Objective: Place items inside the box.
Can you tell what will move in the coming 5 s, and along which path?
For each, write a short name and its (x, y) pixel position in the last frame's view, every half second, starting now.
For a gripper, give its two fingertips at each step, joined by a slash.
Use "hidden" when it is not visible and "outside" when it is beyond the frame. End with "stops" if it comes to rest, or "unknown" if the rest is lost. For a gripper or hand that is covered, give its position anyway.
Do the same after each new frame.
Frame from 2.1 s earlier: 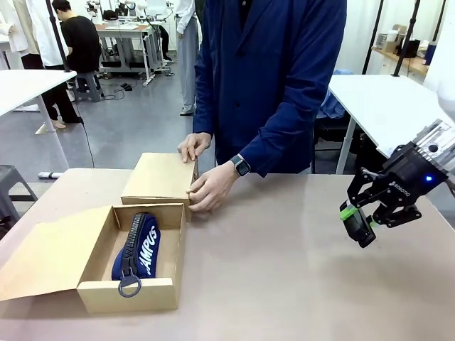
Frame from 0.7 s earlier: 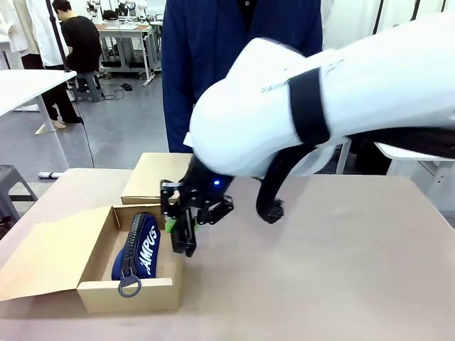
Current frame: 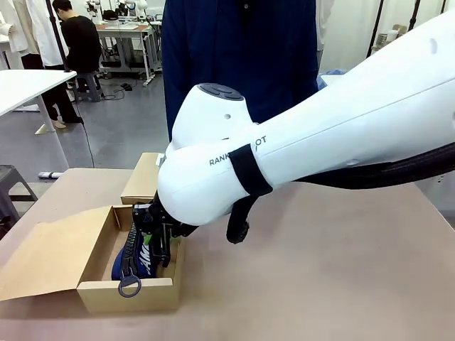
black stapler: (161, 243) (157, 244) (163, 256) (167, 264) stops
robot's left gripper: outside outside outside outside outside outside outside outside outside/(16, 173) (31, 167)/(75, 177) (15, 216)/(36, 187)
robot's right gripper: (165, 244)/(147, 242) (165, 242)/(140, 239) (172, 238)/(131, 232) (188, 230)/(148, 222) (323, 194)/(292, 170) (440, 209)/(437, 171) outside outside stops

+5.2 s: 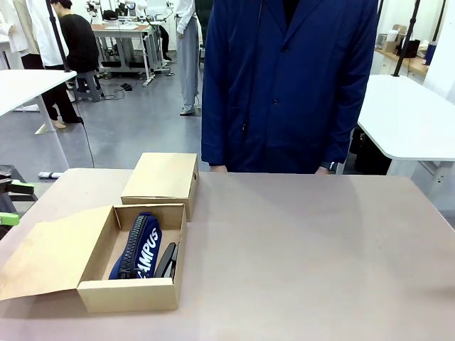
black stapler: (167, 264) (167, 264) (167, 264) (167, 264) (169, 263) (177, 262) (177, 262) (177, 262) (177, 262) hidden hidden
blue zippered pencil case: (138, 251) (138, 251) (138, 251) (138, 251) (139, 251) (147, 250) (147, 250) (147, 250) (147, 250) hidden hidden
cardboard box with hinged lid: (107, 258) (107, 258) (107, 258) (107, 258) (107, 258) (112, 256) (112, 251) (120, 242) (140, 247) (145, 254) (145, 254)
robot's left gripper: (18, 221)/(34, 191) (19, 221)/(40, 193) outside/(8, 227) outside/(6, 252) (2, 287)/(24, 257) (30, 286)/(57, 255) (33, 258)/(55, 227) (64, 224)/(82, 192) (144, 212)/(151, 184) (177, 247)/(184, 218) (169, 239)/(176, 211)

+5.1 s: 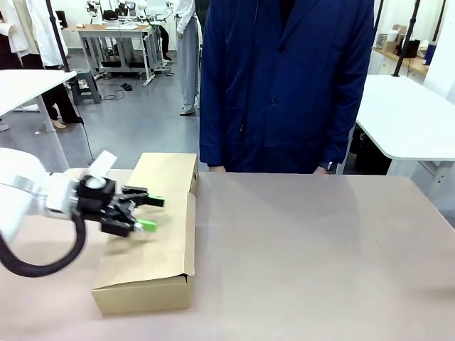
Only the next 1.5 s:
robot's left gripper: (160, 231)/(168, 206) (71, 189)/(89, 192) (6, 172)/(25, 199) (14, 172)/(34, 198)

